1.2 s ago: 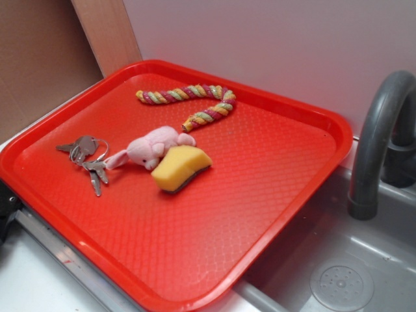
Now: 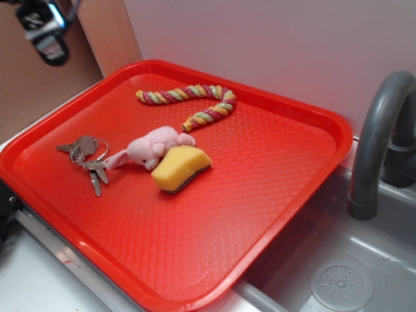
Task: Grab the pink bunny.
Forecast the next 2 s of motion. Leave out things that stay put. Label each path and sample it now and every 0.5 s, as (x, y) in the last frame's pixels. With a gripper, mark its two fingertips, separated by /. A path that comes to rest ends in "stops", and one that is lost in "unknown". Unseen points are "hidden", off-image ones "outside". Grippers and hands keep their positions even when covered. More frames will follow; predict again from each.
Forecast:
pink plush bunny: (152, 147) (152, 147) (153, 146) (147, 145) (121, 148)
robot's right gripper: (71, 41)/(73, 67) (120, 102)/(118, 130) (145, 155)/(142, 183) (169, 164)/(169, 186) (105, 131)/(112, 153)

